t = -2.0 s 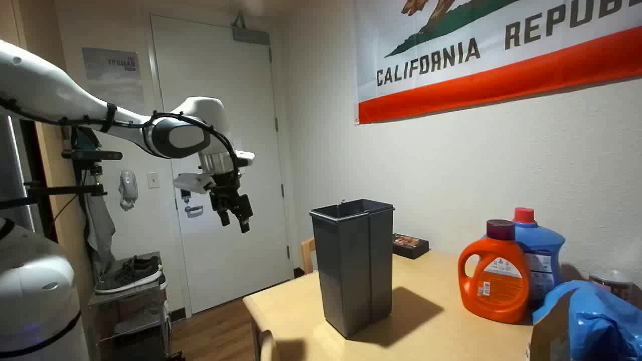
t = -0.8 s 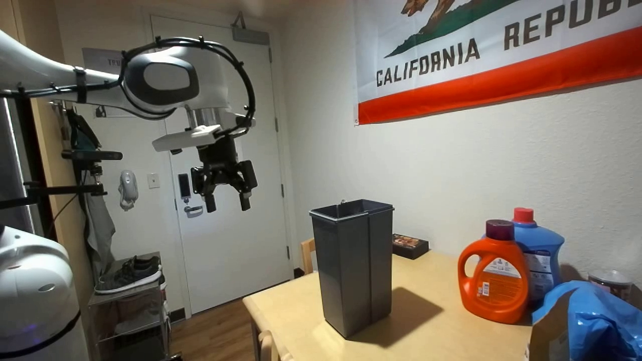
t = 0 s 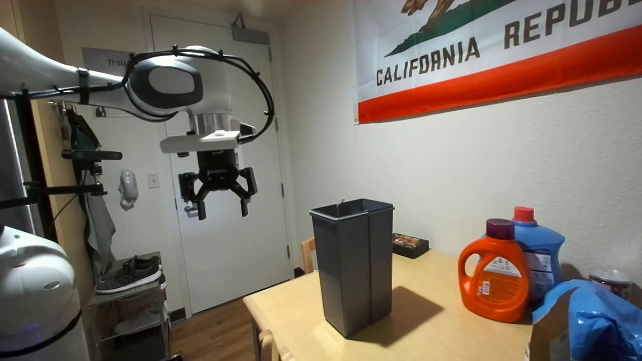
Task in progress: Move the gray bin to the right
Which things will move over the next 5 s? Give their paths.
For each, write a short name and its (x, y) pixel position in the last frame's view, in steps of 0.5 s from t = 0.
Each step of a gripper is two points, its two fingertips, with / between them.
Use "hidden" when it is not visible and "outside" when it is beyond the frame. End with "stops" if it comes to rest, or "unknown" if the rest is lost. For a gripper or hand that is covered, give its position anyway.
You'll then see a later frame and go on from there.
gripper: (245, 215)/(206, 218) (244, 219)/(200, 222) (248, 218)/(205, 222) (281, 179)/(244, 190) (301, 155)/(270, 166) (318, 156)/(288, 162) (329, 181)/(302, 183) (324, 199)/(298, 198) (333, 211)/(306, 212) (344, 213)/(319, 220) (337, 218)/(318, 224)

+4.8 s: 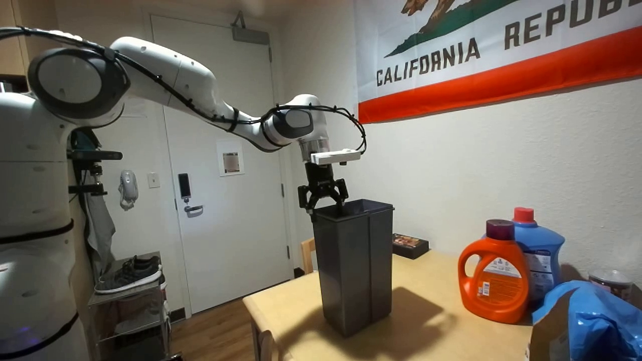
gray bin: (353, 266) (353, 266) (358, 265) (365, 265) (367, 277) (376, 280) (386, 283) (395, 286) (403, 294) (414, 296) (424, 280)
gripper: (340, 215)/(316, 222) (333, 222)/(322, 225) (332, 226)/(329, 226) (337, 230)/(334, 230) (342, 220)/(339, 221) (343, 197)/(339, 199) (349, 207)/(344, 208) (353, 213)/(349, 214) (356, 218)/(352, 219) (365, 223)/(360, 224) (377, 208)/(372, 210)

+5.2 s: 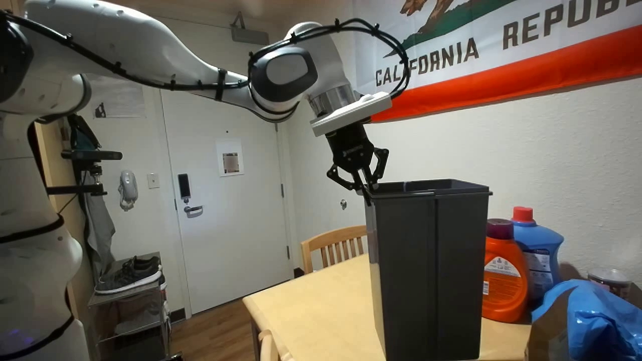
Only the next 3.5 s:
gray bin: (428, 273) (425, 302) (431, 312) (447, 312) (472, 315) (477, 316) stops
gripper: (376, 202)/(371, 204) (370, 230)/(366, 232) (381, 241)/(377, 242) (393, 237)/(388, 238) (415, 244)/(411, 245) (420, 242)/(414, 244) (441, 202)/(413, 216) (437, 157)/(400, 182)

